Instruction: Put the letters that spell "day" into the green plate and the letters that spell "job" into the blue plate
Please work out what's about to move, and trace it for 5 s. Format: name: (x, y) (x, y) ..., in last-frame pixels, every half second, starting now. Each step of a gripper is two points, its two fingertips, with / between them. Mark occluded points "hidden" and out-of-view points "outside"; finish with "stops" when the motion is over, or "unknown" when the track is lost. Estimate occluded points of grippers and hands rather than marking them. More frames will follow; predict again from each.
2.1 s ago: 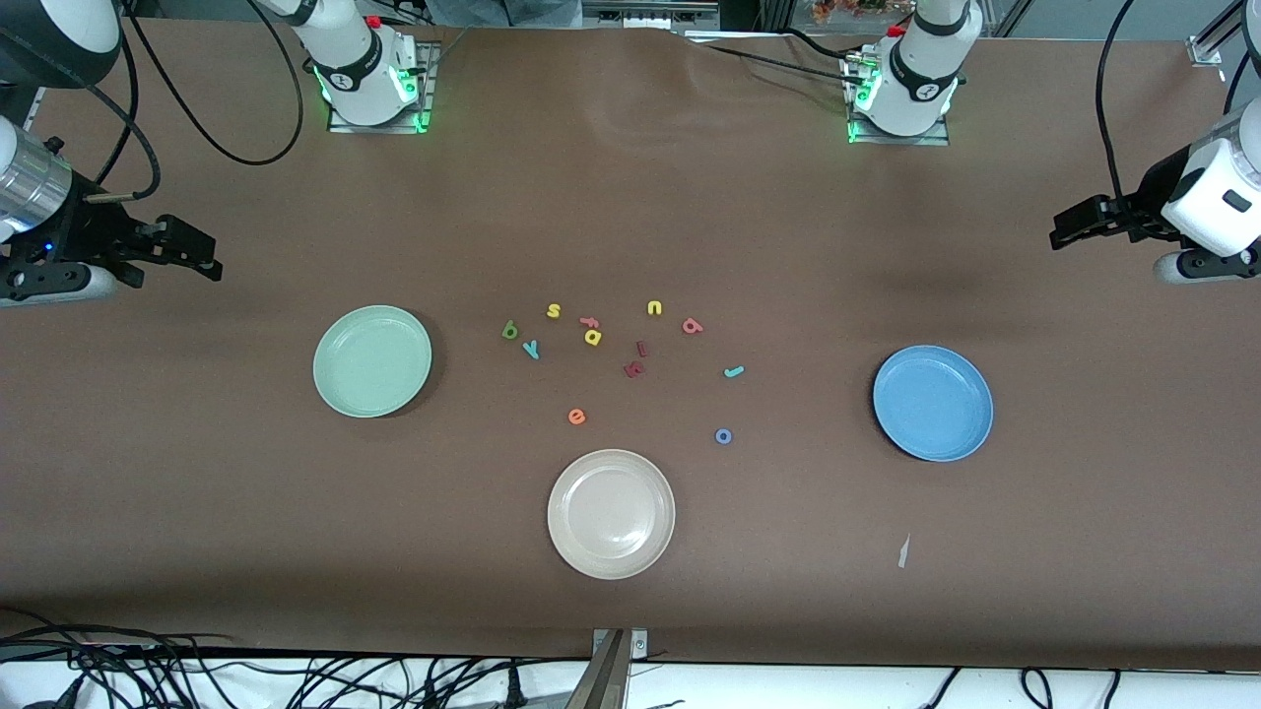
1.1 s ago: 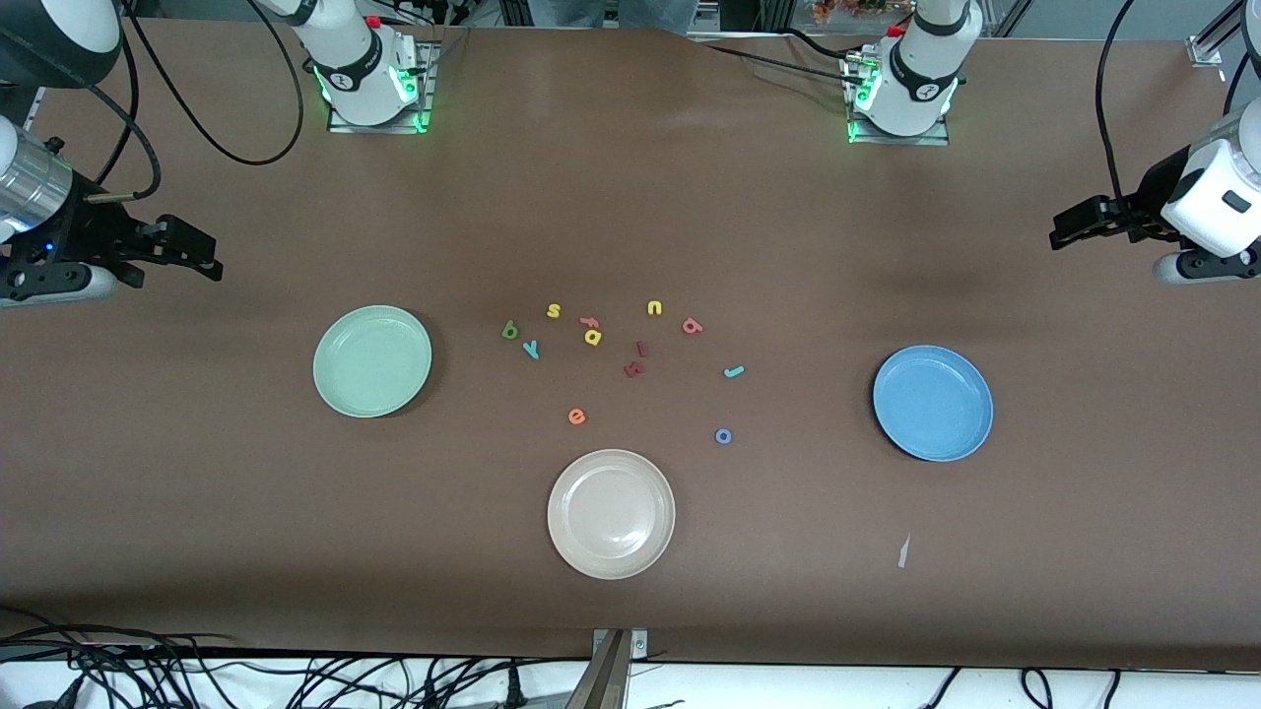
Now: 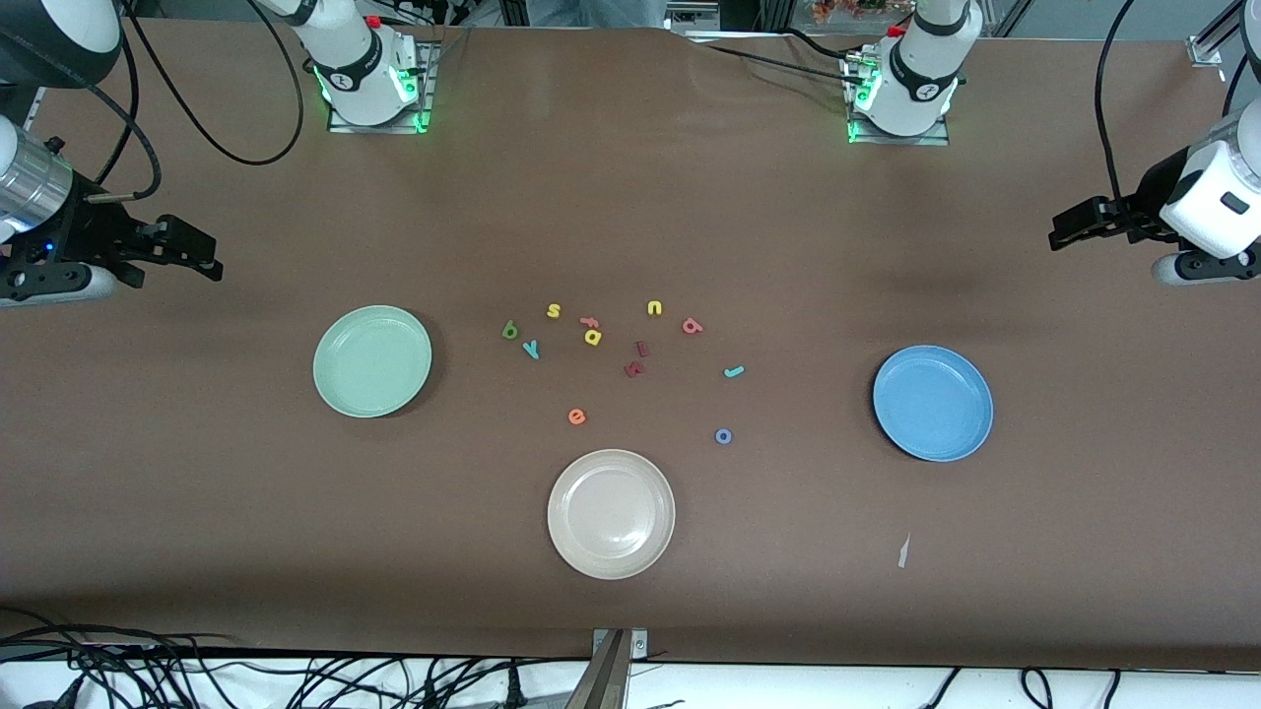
robot's left gripper: (1048, 247)/(1120, 241) (1048, 247)/(1120, 241) (1039, 253)/(1110, 247) (853, 326)/(914, 313) (744, 370)/(795, 352) (710, 375)/(757, 355) (714, 384)/(761, 366) (711, 387)/(752, 372) (705, 382)/(738, 371) stops
robot's right gripper: (146, 280)/(217, 274) (146, 280)/(217, 274) (146, 280)/(217, 274) (184, 291)/(254, 284) (243, 320)/(311, 316) (328, 355)/(391, 353) (418, 341)/(472, 344) (463, 329)/(511, 336) (486, 324)/(531, 329) (489, 325)/(527, 328) (496, 328)/(518, 329)

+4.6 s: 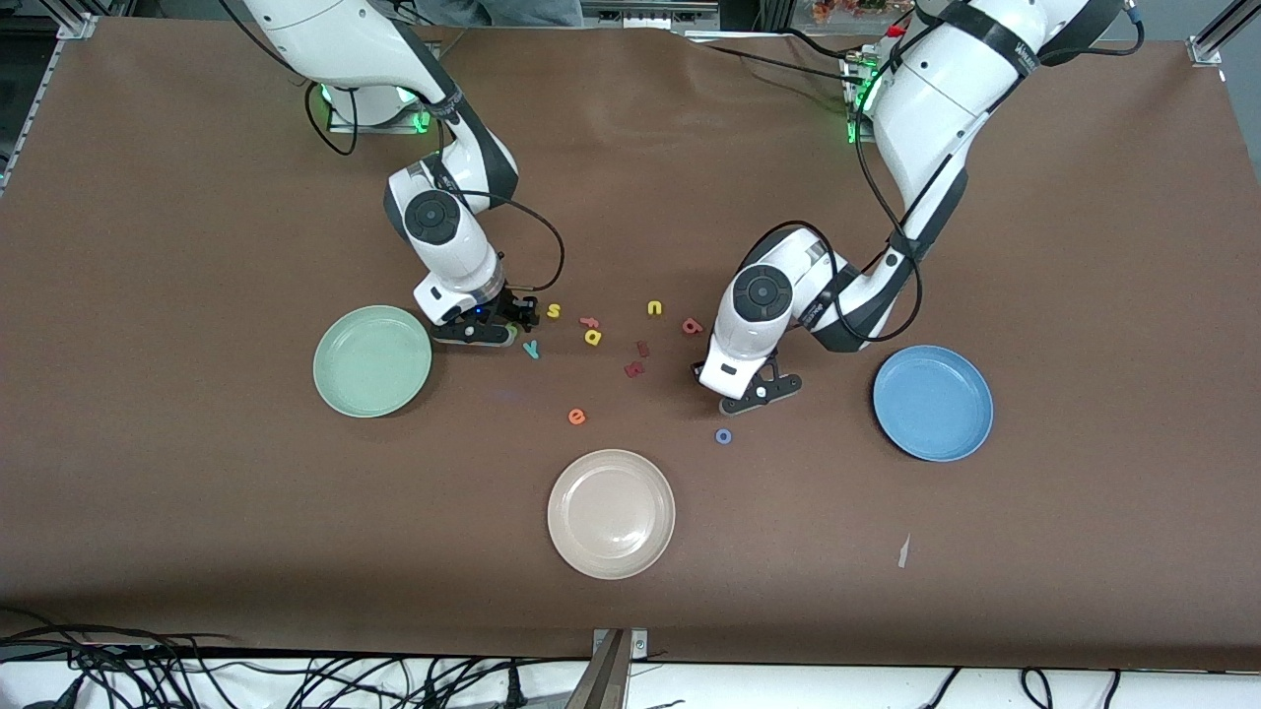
green letter d: (510, 331) hidden hidden hidden (392, 370) stops
robot's left gripper: (709, 381)/(735, 373) (712, 381)/(731, 375) (758, 388)/(778, 383) (892, 404)/(913, 402) (891, 407)/(936, 403) (763, 390)/(813, 375) (688, 351)/(728, 324) (669, 345)/(702, 310) (667, 336)/(693, 308) (676, 334)/(687, 322) (699, 351)/(708, 340)
robot's right gripper: (490, 325)/(526, 328) (497, 328)/(518, 330) (497, 330)/(511, 331) (420, 345)/(435, 344) (365, 353)/(404, 349) (474, 344)/(514, 346) (494, 352)/(531, 360) (510, 351)/(545, 362) (513, 352)/(544, 363) (517, 353)/(544, 362) (523, 354)/(543, 361)

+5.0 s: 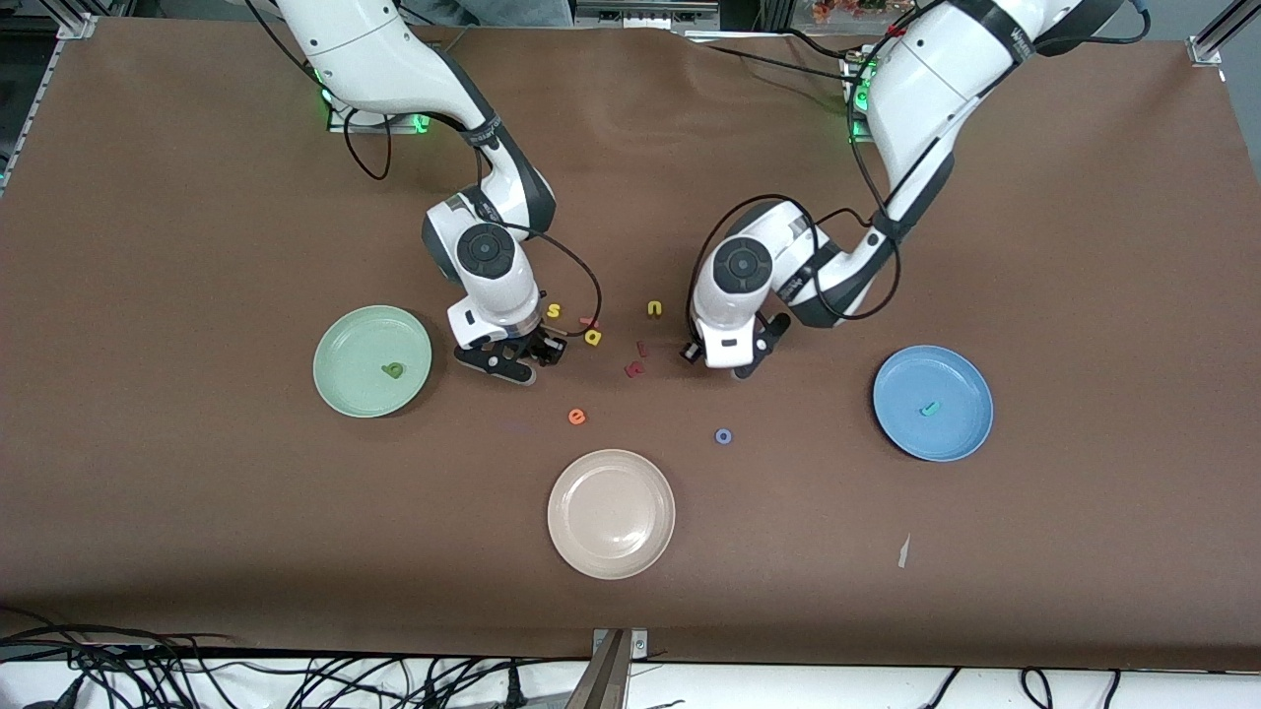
robot's left gripper: (694, 348)/(703, 337) (790, 393)/(803, 383) (903, 416)/(919, 411) (871, 412)/(919, 404) (749, 442)/(800, 425) (711, 447)/(759, 428) (706, 443)/(748, 425) (716, 442)/(735, 431) (736, 453)/(749, 445) (859, 443)/(875, 437) (926, 404)/(942, 401)
robot's right gripper: (522, 354)/(543, 361) (531, 356)/(539, 359) (528, 356)/(533, 357) (413, 357)/(419, 358) (375, 348)/(404, 349) (480, 334)/(513, 343) (539, 336)/(569, 350) (567, 326)/(597, 342) (572, 326)/(601, 342) (576, 330)/(599, 342) (582, 333)/(597, 340)

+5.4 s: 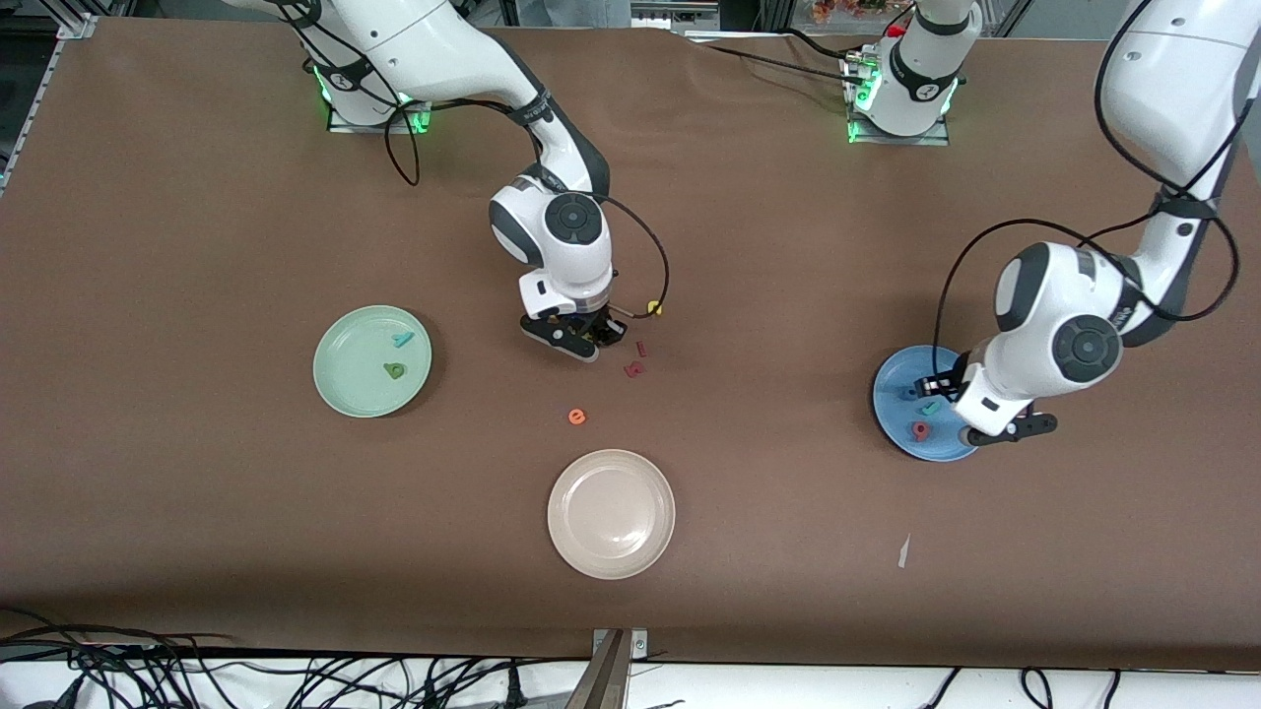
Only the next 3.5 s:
yellow letter a: hidden (518, 362) hidden (370, 360) stops
robot's left gripper: (918, 392)/(948, 386) (973, 399)/(1029, 386) (1042, 371)/(1102, 361) (1077, 284)/(1149, 279) (1076, 260)/(1152, 257) (1074, 265)/(1150, 263) (1073, 274)/(1151, 271) (1071, 276)/(1149, 273)
robot's right gripper: (583, 337)/(595, 343) (512, 355)/(527, 360) (389, 349)/(406, 351) (318, 329)/(357, 331) (286, 322)/(349, 327) (240, 307)/(309, 312) (192, 302)/(261, 306) (187, 298)/(257, 303)

